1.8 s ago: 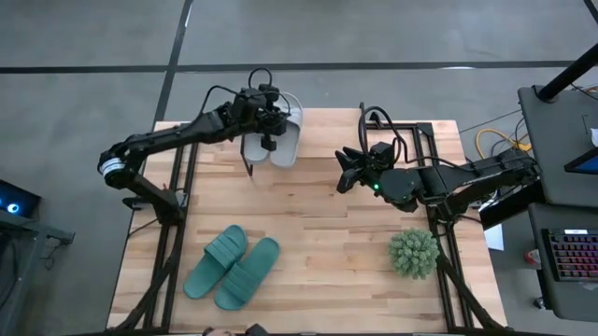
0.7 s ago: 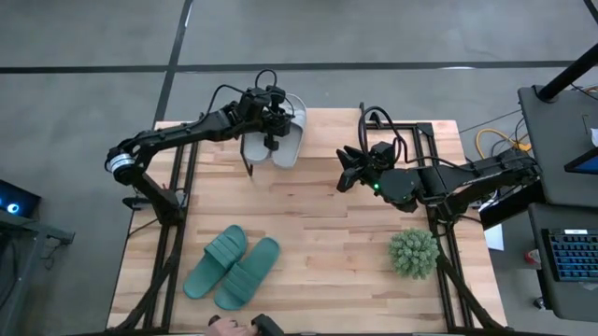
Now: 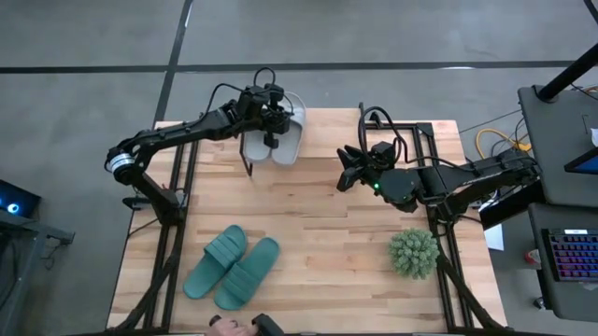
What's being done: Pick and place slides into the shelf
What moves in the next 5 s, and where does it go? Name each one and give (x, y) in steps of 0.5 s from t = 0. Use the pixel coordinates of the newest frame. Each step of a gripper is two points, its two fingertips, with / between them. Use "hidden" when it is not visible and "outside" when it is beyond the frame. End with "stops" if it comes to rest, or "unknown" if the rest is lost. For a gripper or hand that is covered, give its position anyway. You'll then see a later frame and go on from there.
robot's left gripper: (293, 114)/(293, 114) (292, 113)/(292, 113) (292, 111)/(292, 112) (292, 110)/(292, 113) (293, 110)/(293, 113) (294, 110)/(294, 113) (293, 107)/(293, 115) (292, 109)/(292, 122) (290, 114)/(290, 126) (288, 122)/(287, 134) (286, 118)/(285, 130)

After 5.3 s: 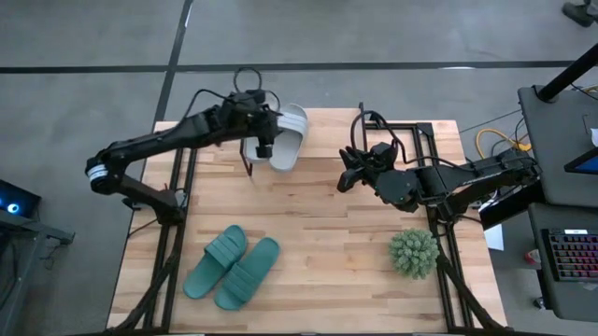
robot's left gripper: (283, 116)/(284, 129) (269, 113)/(269, 114) (241, 100)/(241, 100) (225, 100)/(225, 100) (231, 101)/(231, 101) (233, 101)/(233, 101) (234, 101)/(234, 101) (236, 102)/(236, 102) stops
robot's right gripper: (341, 150)/(346, 148) (340, 153)/(344, 150) (336, 150)/(339, 147) (332, 134)/(332, 134) (320, 133)/(320, 133) (308, 136)/(308, 136) (310, 130)/(310, 130) (311, 129)/(311, 129) (311, 128)/(311, 128) (312, 118)/(312, 118) (316, 105)/(316, 105)

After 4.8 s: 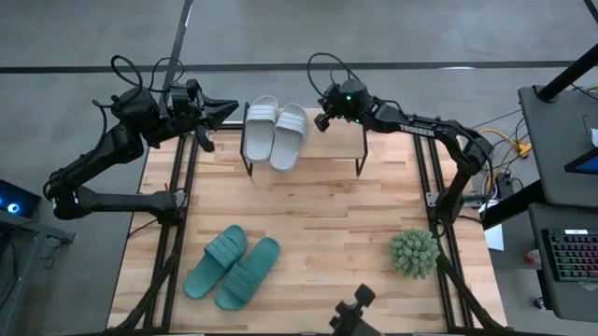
robot's right gripper: (318, 102)/(318, 102) (317, 116)/(317, 116) (312, 127)/(312, 127) (309, 127)/(309, 127) (305, 126)/(305, 126) (305, 119)/(305, 119) (305, 118)/(305, 118) (298, 136)/(298, 136) (295, 154)/(295, 154) (331, 156)/(331, 156) (358, 166)/(358, 166)

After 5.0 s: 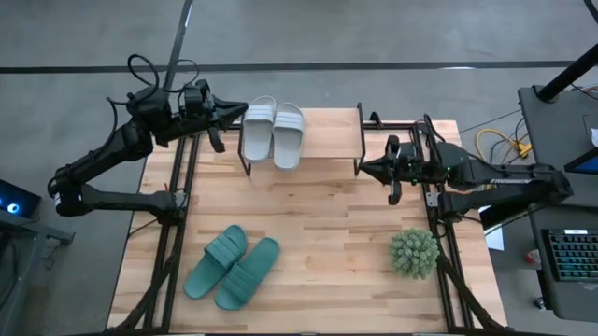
robot's left gripper: (249, 105)/(249, 105) (252, 106)/(252, 106) (256, 113)/(256, 113) (261, 124)/(261, 127) (266, 132)/(263, 143) (268, 138)/(264, 150) (265, 157)/(262, 166) (253, 171)/(254, 177) (240, 177)/(245, 181) (221, 183)/(230, 184) (225, 199)/(236, 199)
robot's right gripper: (358, 166)/(358, 166) (364, 174)/(364, 174) stops

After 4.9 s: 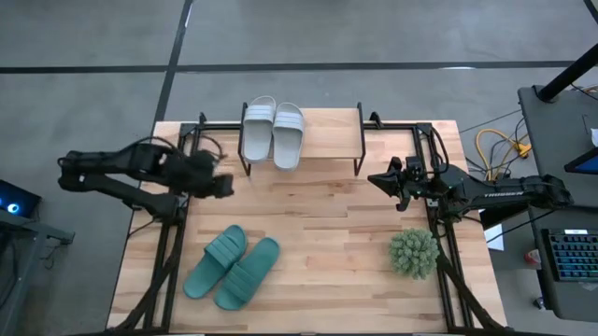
robot's left gripper: (223, 192)/(233, 192) (227, 221)/(239, 224) (207, 239)/(220, 241) (212, 246)/(225, 246) (208, 255)/(219, 261) (206, 249)/(209, 261) (216, 258)/(218, 270) (213, 249)/(214, 261) (216, 245)/(218, 256) stops

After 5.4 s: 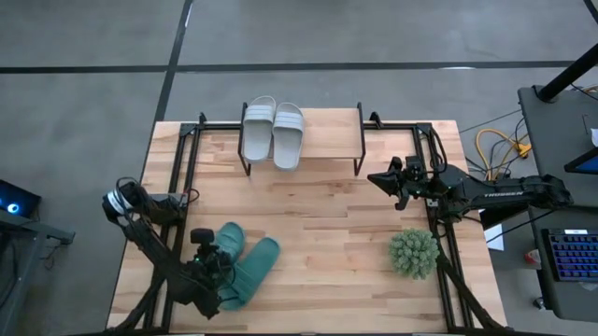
green slide sandal: (215, 259) (209, 259) (223, 251) (248, 240) (272, 228) (289, 216) (291, 213) (293, 210) stops
robot's left gripper: (217, 249)/(217, 249) (211, 241)/(211, 241) (222, 232)/(222, 232) (247, 220)/(247, 220) (270, 212)/(270, 212) (285, 197)/(285, 197) (296, 192)/(296, 192) stops
robot's right gripper: (367, 177)/(367, 177) (367, 177)/(367, 177) (367, 177)/(367, 177) (367, 177)/(367, 176) (374, 173)/(371, 168) (380, 169)/(378, 167) (368, 187)/(366, 188) (353, 192)/(352, 193) (341, 190)/(341, 190) (325, 182)/(328, 184) (315, 181)/(320, 184)

